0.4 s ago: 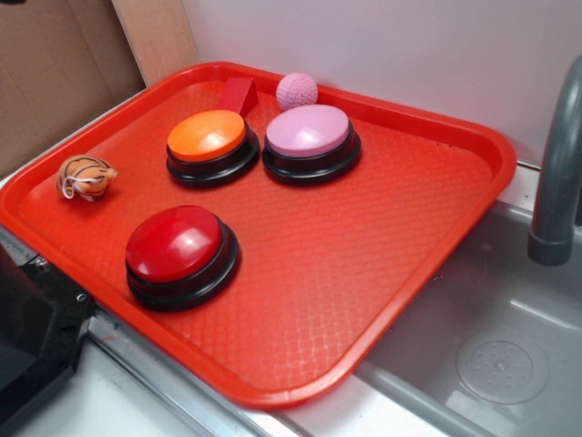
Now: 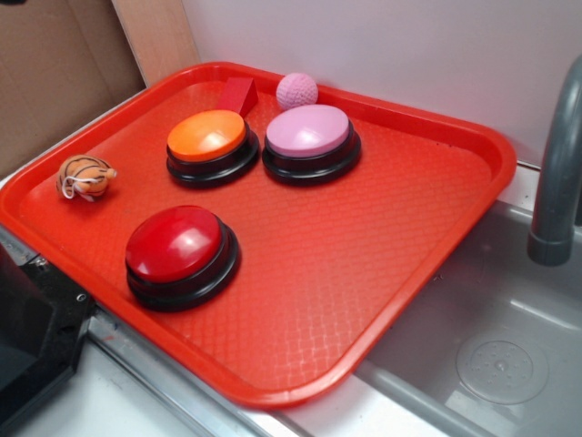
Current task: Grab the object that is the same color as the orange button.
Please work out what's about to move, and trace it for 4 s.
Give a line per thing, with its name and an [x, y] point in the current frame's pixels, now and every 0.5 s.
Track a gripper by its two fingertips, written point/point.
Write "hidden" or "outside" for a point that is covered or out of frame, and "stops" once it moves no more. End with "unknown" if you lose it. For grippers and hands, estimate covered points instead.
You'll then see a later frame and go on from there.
orange striped plush tiger toy: [85, 178] [85, 178] [85, 178] [85, 178] [85, 178] [87, 175] [86, 139] [105, 79] [115, 74]
robot's right gripper: outside/[18, 16] outside/[50, 16] [15, 93]/[85, 58] [30, 143]/[95, 115] [57, 188]/[117, 161] [72, 190]/[117, 167] [81, 151]/[120, 136] [117, 92]/[159, 89] [144, 89]/[171, 101]

